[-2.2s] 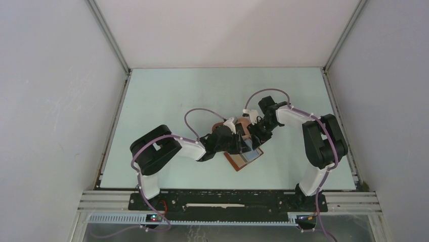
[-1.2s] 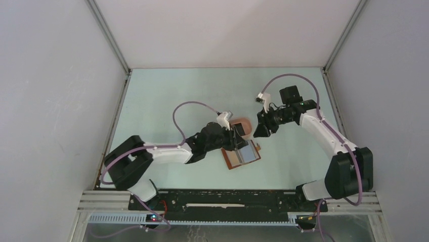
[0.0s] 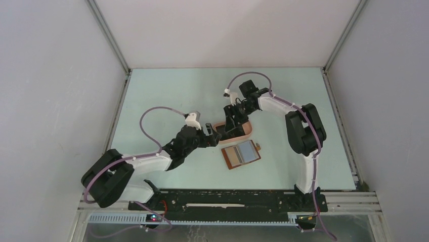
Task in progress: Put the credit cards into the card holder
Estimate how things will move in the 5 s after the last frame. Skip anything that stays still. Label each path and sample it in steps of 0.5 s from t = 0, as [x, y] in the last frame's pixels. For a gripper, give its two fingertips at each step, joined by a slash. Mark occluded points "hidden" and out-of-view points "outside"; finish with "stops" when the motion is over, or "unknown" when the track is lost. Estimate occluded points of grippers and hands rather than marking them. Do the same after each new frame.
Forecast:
robot's left gripper: [206, 135]/[220, 134] [209, 139]/[219, 139] [213, 138]/[219, 138] [214, 138]/[219, 138] [214, 138]/[220, 138] [215, 139]/[220, 138] [216, 138]/[220, 137] stops
robot's right gripper: [226, 131]/[233, 128] [227, 131]/[234, 128] [226, 133]/[233, 130] [221, 131]/[227, 130] [220, 130]/[225, 131] [219, 132]/[222, 133] [220, 132]/[224, 133] [222, 131]/[225, 132] [223, 131]/[226, 131] stops

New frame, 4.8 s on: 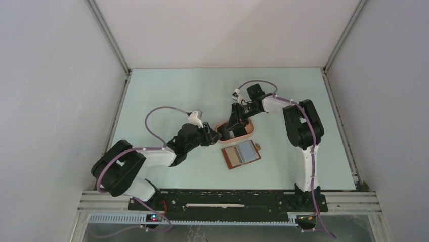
black credit card: [226, 131] [225, 131] [224, 131] [225, 131] [226, 131] [227, 130] [227, 130] [228, 130] [229, 129] [233, 130] [240, 133]
robot's left gripper: [216, 135]/[220, 134] [215, 135]/[220, 135] [215, 137]/[218, 137] [213, 137]/[217, 137] [210, 138]/[213, 138] [209, 138]/[213, 138] [208, 139]/[212, 138] [208, 139]/[212, 138] [208, 138]/[212, 138] [206, 137]/[210, 137] [204, 136]/[208, 135]
robot's right gripper: [226, 128]/[229, 129] [222, 132]/[225, 133] [219, 134]/[223, 135] [222, 133]/[225, 134] [224, 131]/[226, 132] [226, 130]/[228, 130] [227, 129]/[229, 130] [228, 129]/[230, 129] [231, 130]/[231, 130] [237, 122]/[237, 122] [241, 121]/[241, 121]

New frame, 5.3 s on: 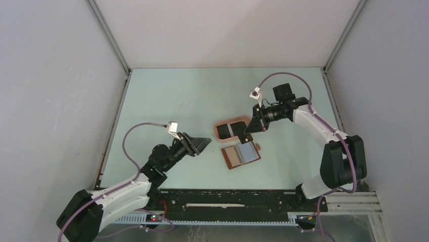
black credit card: [244, 136] [245, 142] [245, 147] [246, 148] [247, 148] [246, 150] stops
robot's left gripper: [207, 138]/[210, 139] [217, 149]/[220, 150] [227, 153]/[230, 154] [231, 154]/[233, 154] [233, 153]/[234, 153] [232, 157]/[232, 157] stops
robot's right gripper: [245, 132]/[245, 132] [246, 143]/[246, 143] [247, 146]/[247, 146] [247, 147]/[247, 147] [247, 147]/[247, 147] [247, 150]/[247, 150] stops

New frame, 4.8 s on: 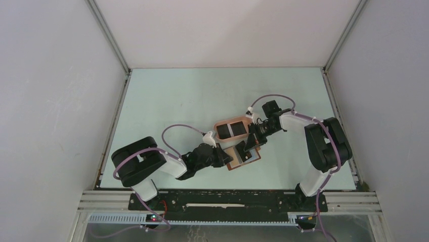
robot's right gripper: [245, 150]/[245, 150] [246, 151]/[246, 151] [245, 153]/[245, 153] [244, 153]/[244, 153] [243, 151]/[243, 151] [240, 153]/[240, 153] [239, 152]/[241, 152] [237, 153]/[240, 152] [236, 154]/[240, 152] [236, 155]/[240, 151] [238, 152]/[243, 150]

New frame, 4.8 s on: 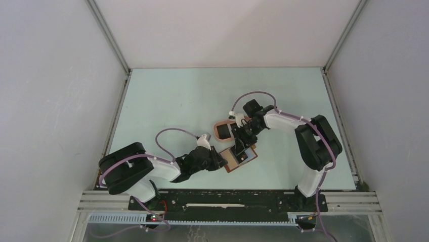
black credit card: [239, 154] [240, 153] [239, 154] [239, 154] [239, 154] [237, 155] [235, 156] [233, 157] stops
robot's right gripper: [237, 153]/[242, 150] [239, 152]/[243, 150] [239, 153]/[242, 151] [238, 153]/[242, 151] [239, 153]/[243, 150] [239, 154]/[243, 151] [236, 156]/[240, 153] [233, 159]/[237, 157] [234, 159]/[238, 155] [236, 157]/[239, 154] [233, 163]/[236, 160]

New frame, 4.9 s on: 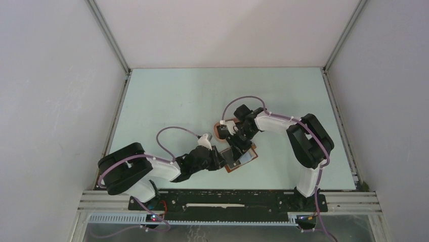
robot's left gripper: [226, 162]/[227, 162] [225, 162]/[227, 161] [236, 154]/[238, 154] [236, 160]/[237, 160] [232, 160]/[233, 160] [227, 148]/[229, 148] [200, 138]/[212, 139] [201, 139]/[213, 140] [202, 136]/[214, 136] [203, 140]/[213, 139] [210, 137]/[218, 136]
robot's right gripper: [235, 161]/[238, 158] [238, 156]/[240, 154] [243, 153]/[243, 152] [246, 152]/[246, 151] [247, 150]/[248, 149] [248, 141]/[250, 138] [249, 150]/[252, 148] [245, 158]/[247, 155] [241, 133]/[248, 120] [229, 128]/[234, 126] [226, 129]/[233, 128]

